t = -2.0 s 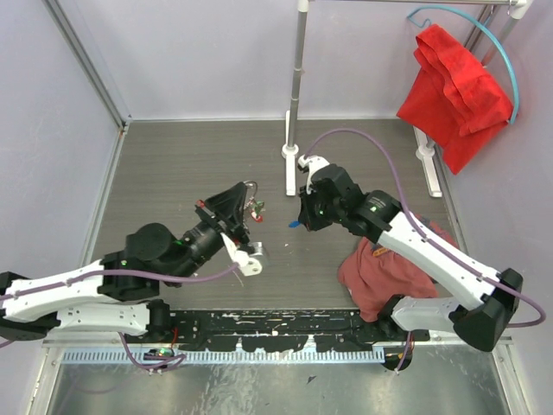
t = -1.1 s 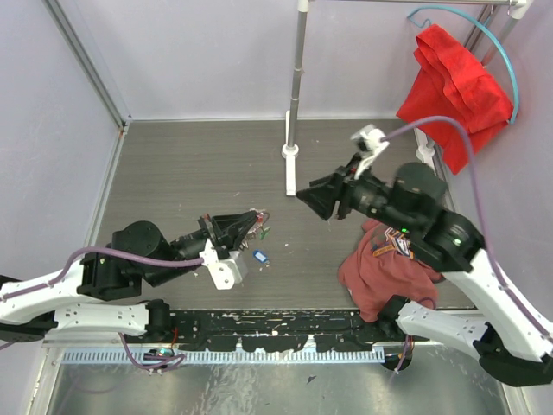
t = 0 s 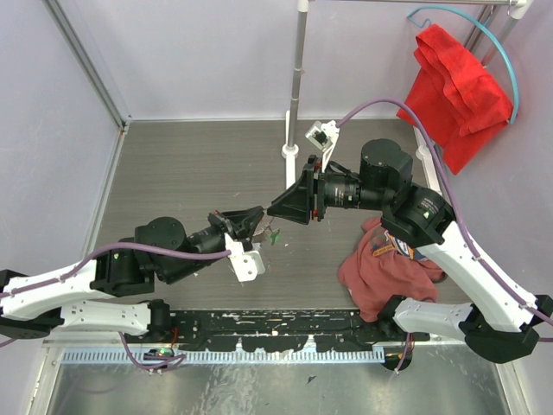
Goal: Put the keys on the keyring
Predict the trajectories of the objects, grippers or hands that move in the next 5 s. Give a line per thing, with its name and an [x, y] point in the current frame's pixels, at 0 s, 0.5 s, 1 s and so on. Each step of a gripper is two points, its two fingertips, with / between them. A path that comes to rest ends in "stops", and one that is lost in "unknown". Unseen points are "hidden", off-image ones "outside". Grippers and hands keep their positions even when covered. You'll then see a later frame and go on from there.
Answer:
robot's right gripper: [268, 210]/[272, 203] [265, 211]/[268, 206] [265, 209]/[265, 209] [265, 208]/[265, 208] [265, 207]/[265, 207] [265, 207]/[265, 207] [265, 206]/[265, 206] [266, 208]/[269, 202] [289, 195]/[300, 189] [290, 248]/[301, 246] [282, 249]/[293, 248]

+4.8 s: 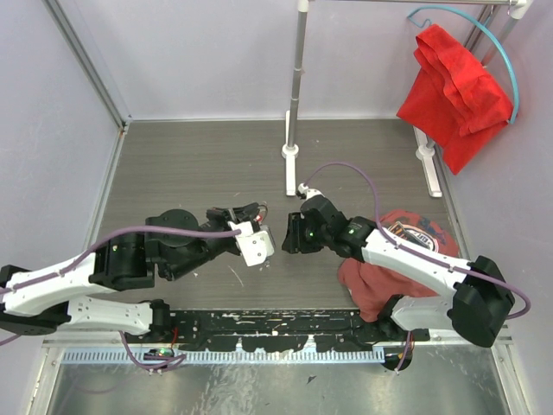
metal keyring with green tag and black fob: [260, 218] [261, 235] [257, 227] [256, 226] [256, 226] [255, 225] [255, 225] [254, 224] [253, 223] [256, 209] [256, 205]
key with blue tag: [261, 257] hidden hidden hidden hidden hidden hidden hidden [285, 227] [290, 216] [285, 220]
robot's left gripper: [259, 207]/[259, 207] [257, 221]/[257, 221] [254, 216]/[254, 216] [253, 215]/[253, 215] [253, 215]/[253, 215] [253, 214]/[253, 214] [253, 215]/[253, 215] [249, 214]/[249, 214] [249, 210]/[249, 210] [253, 199]/[253, 199] [257, 197]/[257, 197]
robot's right gripper: [284, 247]/[295, 246] [276, 256]/[286, 255] [263, 253]/[271, 252] [263, 254]/[269, 253] [263, 257]/[270, 256] [264, 258]/[268, 257] [267, 260]/[267, 260] [275, 231]/[275, 231] [290, 221]/[290, 221] [295, 210]/[295, 210] [288, 214]/[288, 214]

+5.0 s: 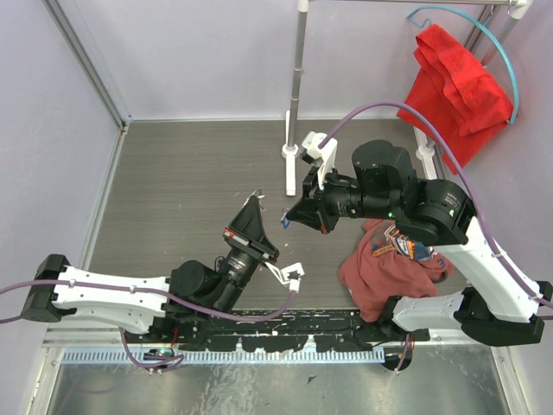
metal keyring with green tag and black fob: [256, 205] [266, 205] [271, 207] stops
robot's left gripper: [256, 197]/[256, 197] [262, 199]/[262, 199] [268, 201]/[268, 201] [272, 203]/[272, 203] stops
robot's right gripper: [288, 214]/[288, 214] [282, 214]/[282, 214] [279, 211]/[279, 211] [280, 210]/[280, 210] [283, 212]/[283, 212] [283, 209]/[283, 209] [280, 208]/[280, 208] [281, 206]/[281, 206] [281, 205]/[281, 205] stops

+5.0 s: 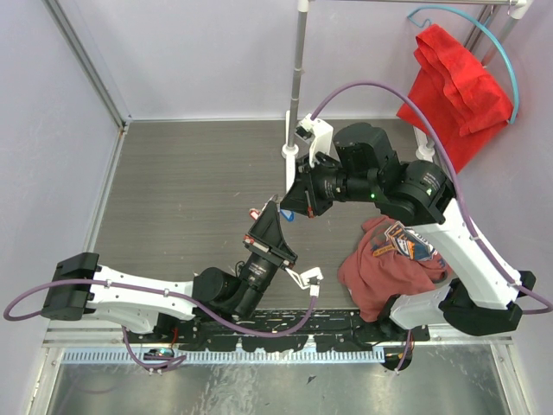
metal keyring with green tag and black fob: [274, 208] [278, 210] [280, 211] [281, 212] [282, 214] [282, 214] [275, 213] [262, 226] [265, 228] [268, 231] [270, 233]
key with blue tag: [286, 214] [293, 216] [295, 217] [295, 218] [293, 217] [288, 214] [281, 215] [265, 228] hidden hidden hidden
robot's left gripper: [274, 202]/[274, 202] [280, 206]/[280, 206] [281, 207]/[281, 207] [283, 208]/[283, 208] [284, 208]/[284, 208] [284, 208]/[284, 208] [270, 199]/[270, 199] [257, 217]/[257, 217] [261, 225]/[261, 225] [266, 225]/[266, 225] [268, 225]/[268, 225]
robot's right gripper: [284, 203]/[284, 203] [289, 207]/[289, 207] [291, 207]/[291, 207] [292, 208]/[292, 208] [298, 208]/[298, 208] [300, 201]/[310, 197] [315, 190]/[331, 182] [322, 181]/[349, 175] [285, 201]/[294, 192] [277, 210]/[281, 205] [271, 220]/[273, 217]

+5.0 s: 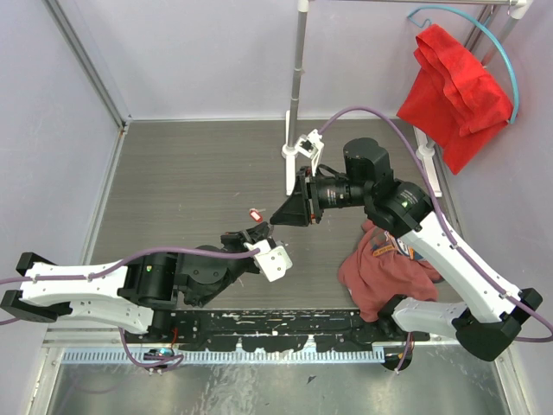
metal keyring with green tag and black fob: [270, 233] [270, 233] [269, 221] [271, 233] [273, 246] [275, 259] stops
key with blue tag: hidden hidden [270, 225] [273, 239] [277, 254] [281, 269] stops
robot's left gripper: [268, 225]/[268, 225] [268, 225]/[268, 225] [243, 199]/[266, 230] [216, 188]/[248, 211] [213, 192]/[244, 208] [212, 197]/[241, 209] [220, 211]/[247, 220] [204, 215]/[229, 219] [198, 214]/[224, 217] stops
robot's right gripper: [272, 220]/[274, 216] [271, 220]/[271, 220] [282, 200]/[282, 200] [305, 204]/[306, 204] [288, 234]/[291, 234] [290, 224]/[307, 218] [295, 245]/[301, 242] [269, 248]/[274, 245] [268, 254]/[272, 252] [267, 256]/[271, 254] [266, 253]/[266, 253]

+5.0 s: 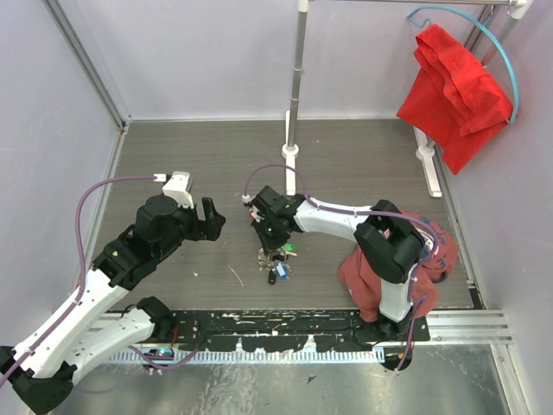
metal keyring with green tag and black fob: [275, 260] [275, 260] [275, 260] [275, 260] [275, 260] [275, 260] [274, 261] [273, 261] [272, 257] [266, 252] [251, 241]
key with blue tag: [282, 271] [282, 271] [282, 271] [282, 271] [282, 271] [282, 271] [282, 271] [282, 271] [285, 257] [276, 250] [250, 245]
robot's left gripper: [197, 214]/[224, 217] [197, 214]/[224, 217] [198, 214]/[224, 218] [200, 215]/[226, 219] [200, 215]/[226, 218] [200, 215]/[226, 219] [200, 215]/[226, 219] [200, 215]/[226, 219] [200, 215]/[226, 219] [202, 214]/[228, 220] [222, 212]/[241, 227]
robot's right gripper: [266, 253]/[267, 253] [265, 254]/[268, 252] [264, 256]/[268, 253] [265, 255]/[265, 255] [262, 250]/[265, 248] [265, 254]/[269, 251] [267, 257]/[272, 254] [264, 259]/[271, 254] [264, 256]/[265, 256] [265, 249]/[265, 248] [264, 235]/[264, 234]

